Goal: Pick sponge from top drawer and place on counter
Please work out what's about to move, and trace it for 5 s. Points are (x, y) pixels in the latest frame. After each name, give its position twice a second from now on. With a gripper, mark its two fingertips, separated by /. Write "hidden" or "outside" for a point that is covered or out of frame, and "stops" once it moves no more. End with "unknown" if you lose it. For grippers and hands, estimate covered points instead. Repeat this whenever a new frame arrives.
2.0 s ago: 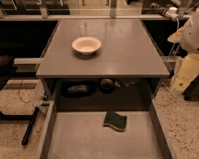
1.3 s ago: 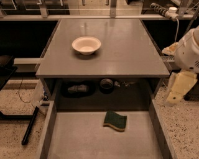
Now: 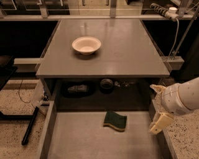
green and yellow sponge: (115, 121) (115, 121) (115, 121) (115, 121) (115, 121) (115, 121) (115, 121) (115, 121) (115, 121) (116, 119) (119, 116)
robot gripper: (150, 86)/(151, 133) (147, 90)/(146, 135) (141, 94)/(139, 136) (135, 97)/(132, 137) (130, 101)/(126, 140) (126, 104)/(121, 142) (124, 105)/(118, 142) (120, 110)/(116, 135) (119, 113)/(116, 130) (120, 112)/(117, 129) (123, 109)/(120, 126)

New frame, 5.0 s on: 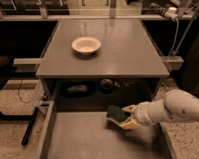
green and yellow sponge: (119, 116) (124, 107) (132, 95) (135, 79) (131, 69) (127, 51) (126, 41) (127, 41) (129, 41) (125, 45) (121, 49)
robot gripper: (123, 109)/(120, 126) (128, 99)/(126, 118) (135, 85)/(134, 106) (139, 69)/(137, 91) (136, 59)/(133, 80) (133, 43)/(129, 61) (133, 36)/(127, 51) (135, 37)/(128, 50) (136, 38)/(128, 48) (132, 41)/(125, 53) (128, 44)/(122, 56)

